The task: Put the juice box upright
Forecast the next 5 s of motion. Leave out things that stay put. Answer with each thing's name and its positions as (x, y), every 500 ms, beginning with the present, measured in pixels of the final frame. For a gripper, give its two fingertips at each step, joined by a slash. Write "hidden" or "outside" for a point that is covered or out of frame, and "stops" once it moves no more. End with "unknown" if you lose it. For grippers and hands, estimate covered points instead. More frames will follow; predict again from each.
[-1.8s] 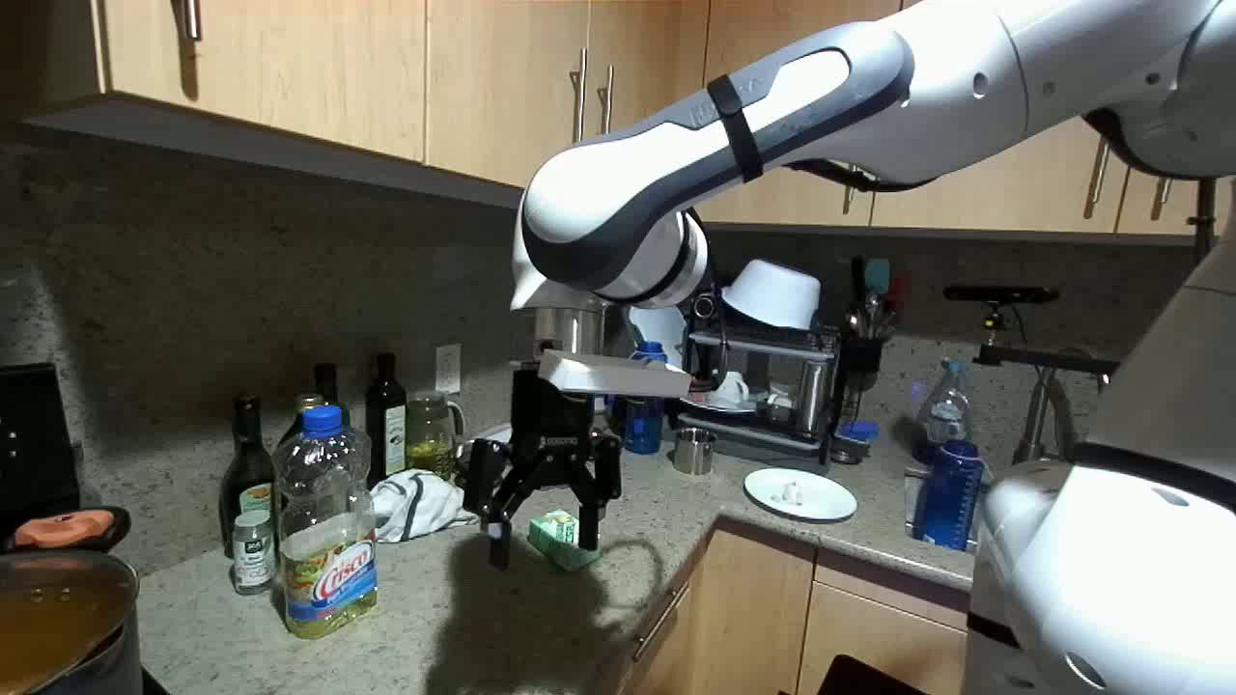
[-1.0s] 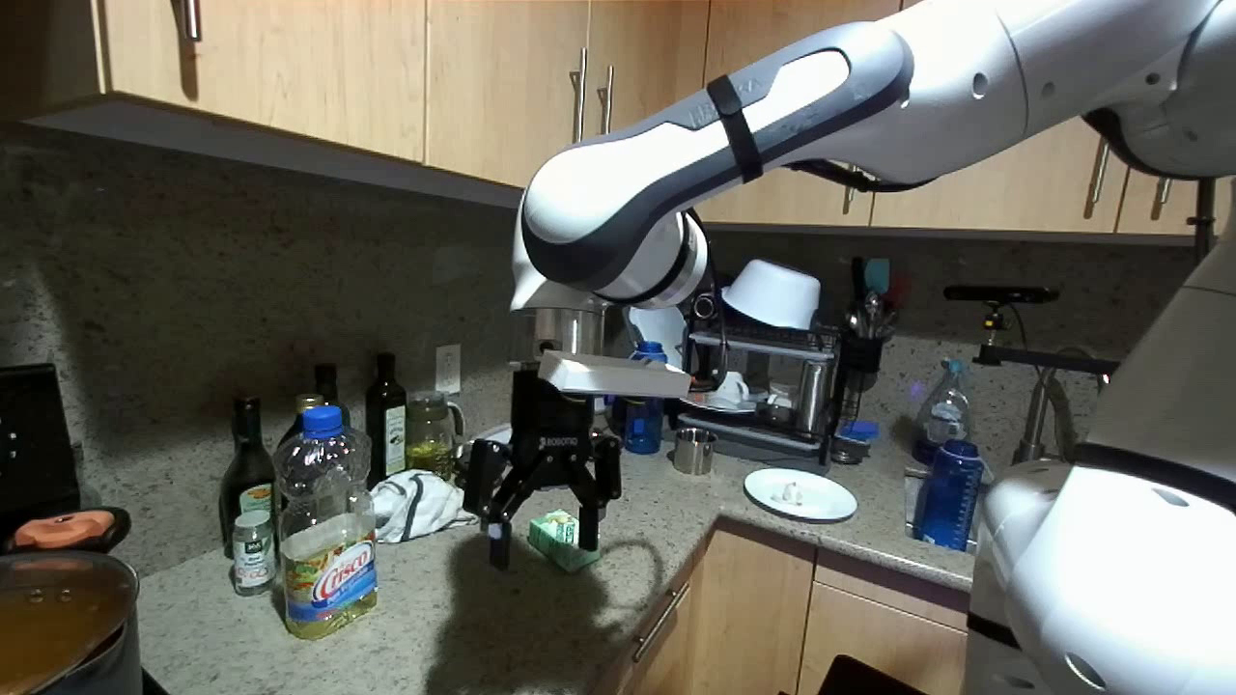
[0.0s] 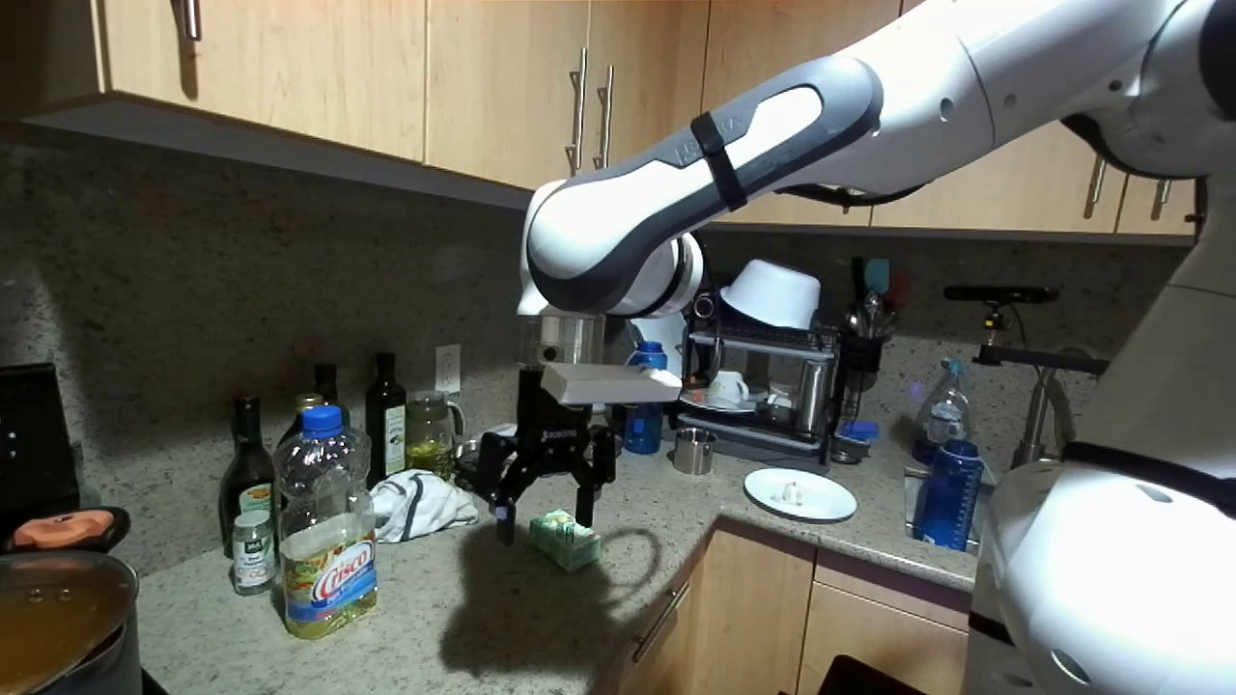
gripper: (578, 524)/(507, 540) (572, 510)/(503, 523) (577, 498)/(516, 516) (573, 507)/(520, 528) (578, 506)/(526, 526) (569, 513)/(521, 531) (560, 503)/(513, 521) (584, 492)/(539, 509) (579, 502)/(534, 519) (582, 507)/(537, 525) (588, 519)/(543, 539)

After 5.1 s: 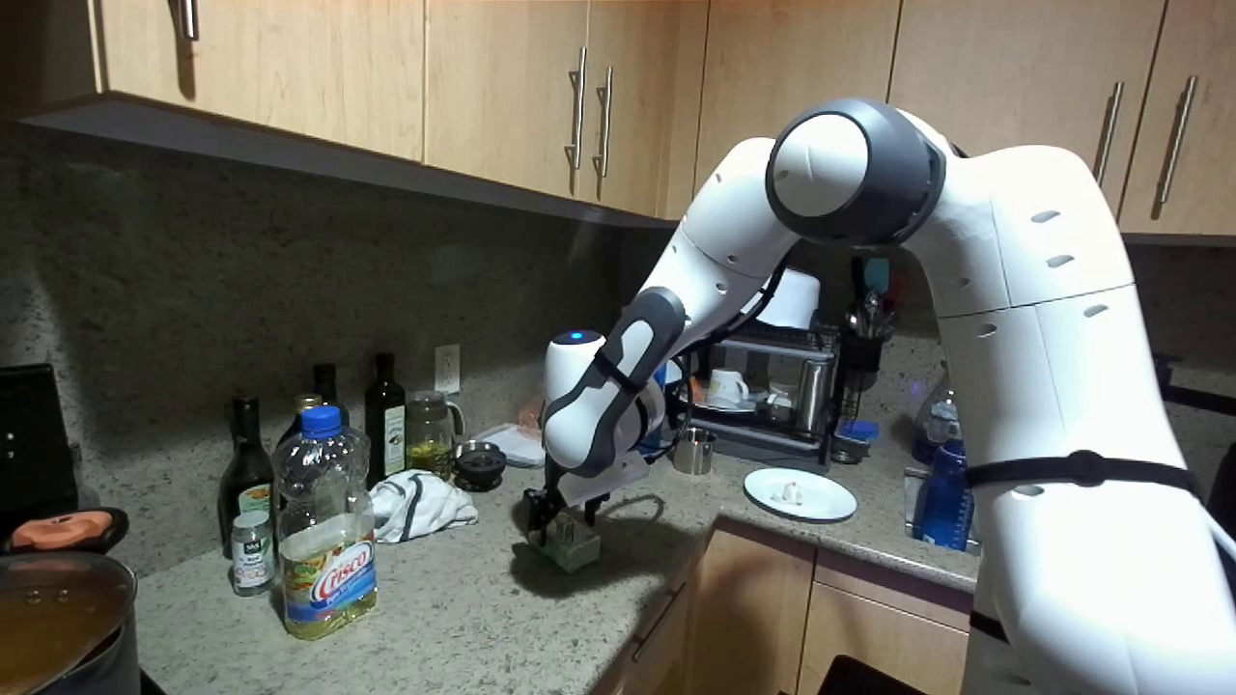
green juice box: (564, 541) (564, 541) (573, 535) (580, 531) stops
gripper: (588, 521)/(543, 540) (580, 533)/(550, 546) (587, 526)/(566, 536) (605, 512)/(564, 531) (597, 519)/(571, 532) (599, 517)/(570, 532) (598, 518)/(572, 531) (599, 509)/(576, 522) stops

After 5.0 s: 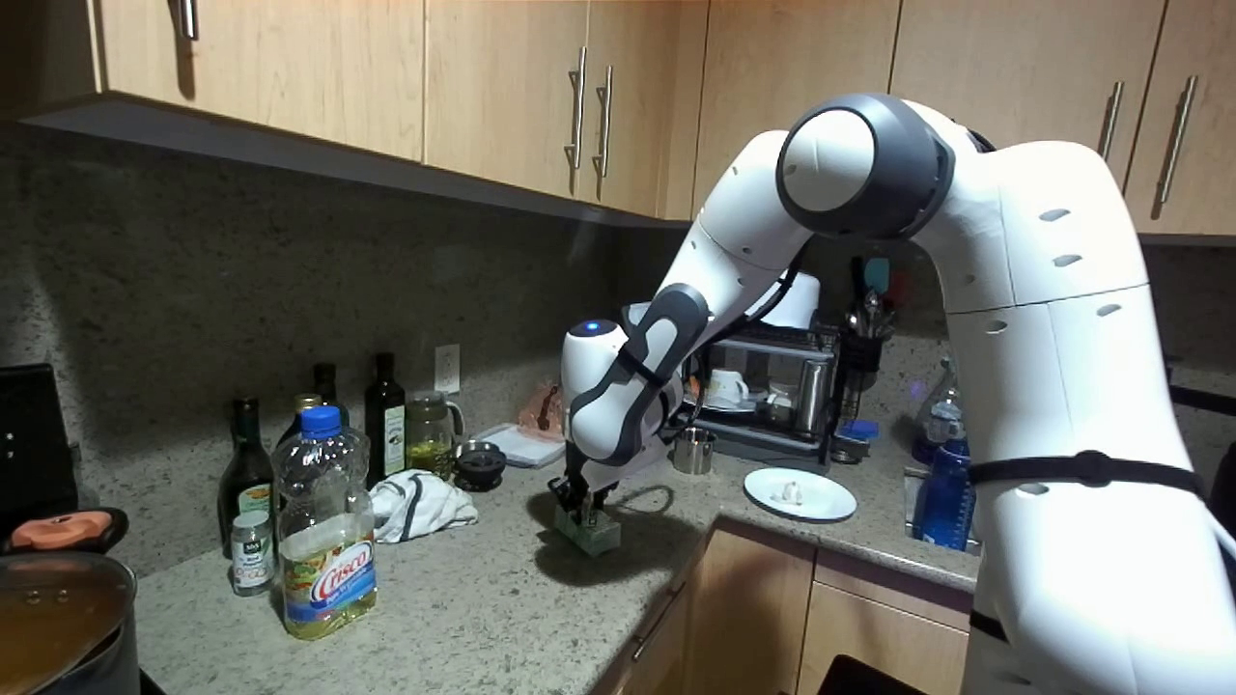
gripper: (596, 508)/(578, 519) (595, 508)/(579, 517) (595, 507)/(578, 516) (593, 506)/(580, 513) (592, 493)/(576, 501) (598, 468)/(566, 483) (601, 458)/(558, 478) (607, 472)/(564, 494) (622, 506)/(576, 525) (627, 532)/(580, 551) (639, 527)/(595, 545)

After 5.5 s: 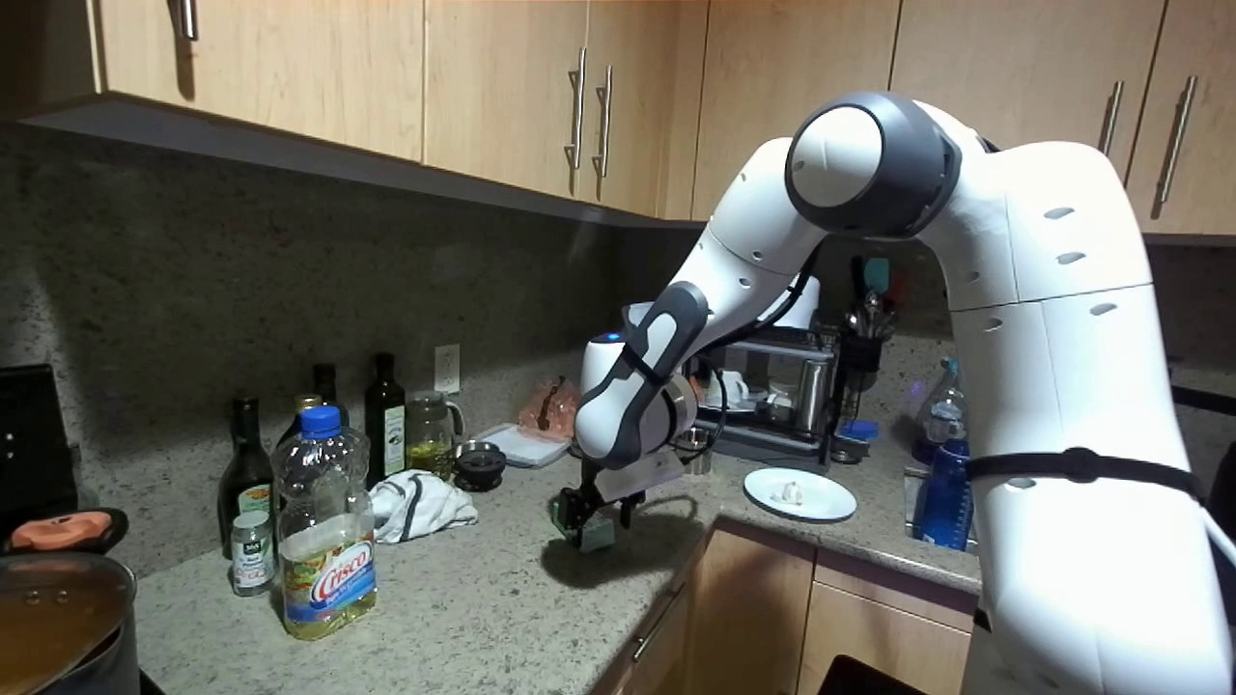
green juice box: (583, 523) (583, 522) (583, 521) (583, 521) (584, 521) (588, 520) (591, 520) (599, 516) (612, 509) (627, 490) (631, 465)
gripper: (623, 524)/(580, 541) (617, 519)/(575, 534) (613, 525)/(575, 539) (610, 529)/(576, 542) (608, 530)/(577, 541) (607, 530)/(578, 541) (610, 529)/(581, 541) (620, 524)/(593, 538) (635, 513)/(611, 531) (649, 491)/(629, 511) (646, 457)/(628, 480)

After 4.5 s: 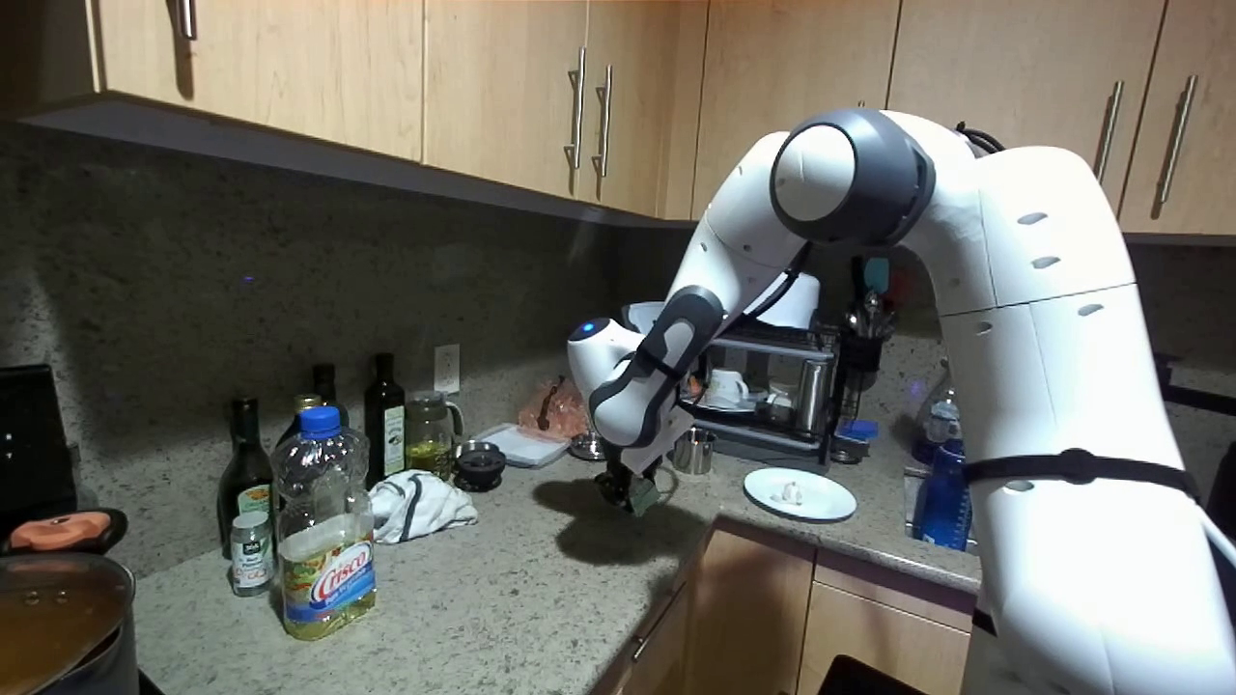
green juice box: (628, 488) (631, 464) (620, 448) (614, 440) hidden hidden hidden hidden (600, 488) stops
gripper: (649, 488)/(629, 508) (645, 456)/(628, 478) (633, 441)/(621, 467) (628, 429)/(623, 458) (637, 439)/(637, 469) (629, 441)/(635, 469) (633, 424)/(644, 450) (617, 439)/(630, 465) (609, 450)/(622, 479) (610, 456)/(623, 483) (608, 466)/(621, 492)

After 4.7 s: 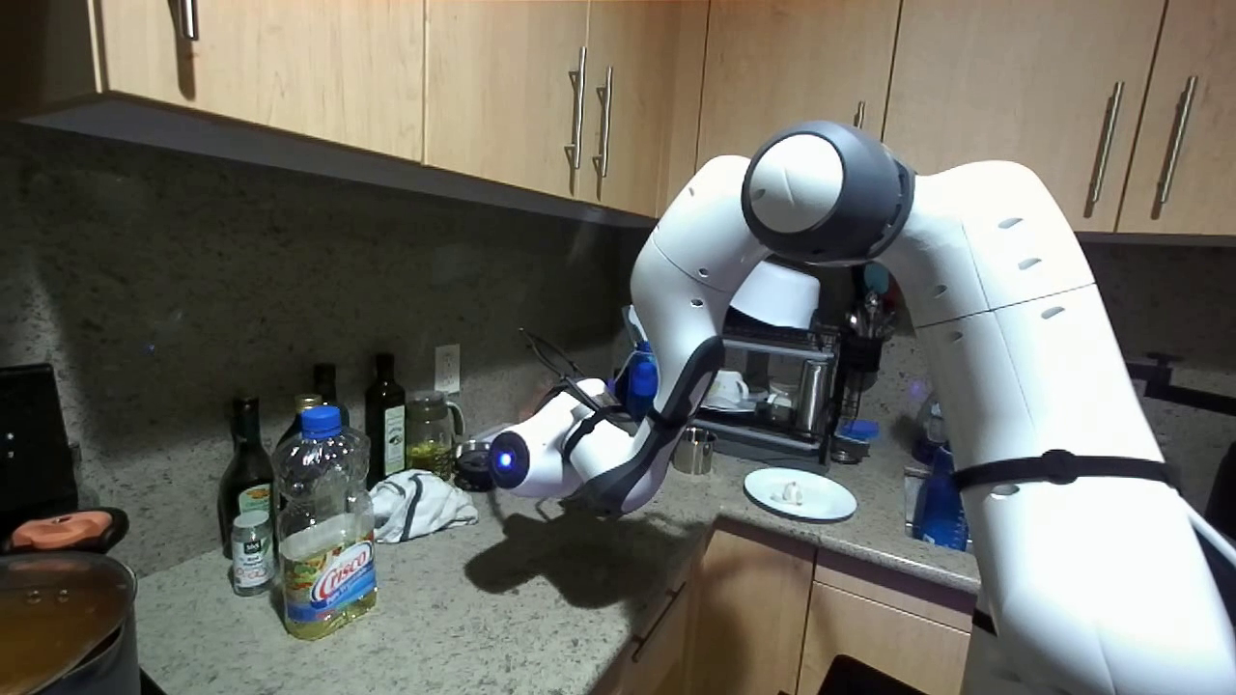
gripper: (612, 461)/(624, 488) (600, 465)/(614, 491) (591, 460)/(609, 485) (600, 463)/(619, 485) (603, 465)/(623, 487) (601, 465)/(622, 483) (601, 464)/(623, 480) (593, 461)/(618, 475) (576, 429)/(613, 454) (584, 403)/(611, 437) (595, 388)/(611, 426)

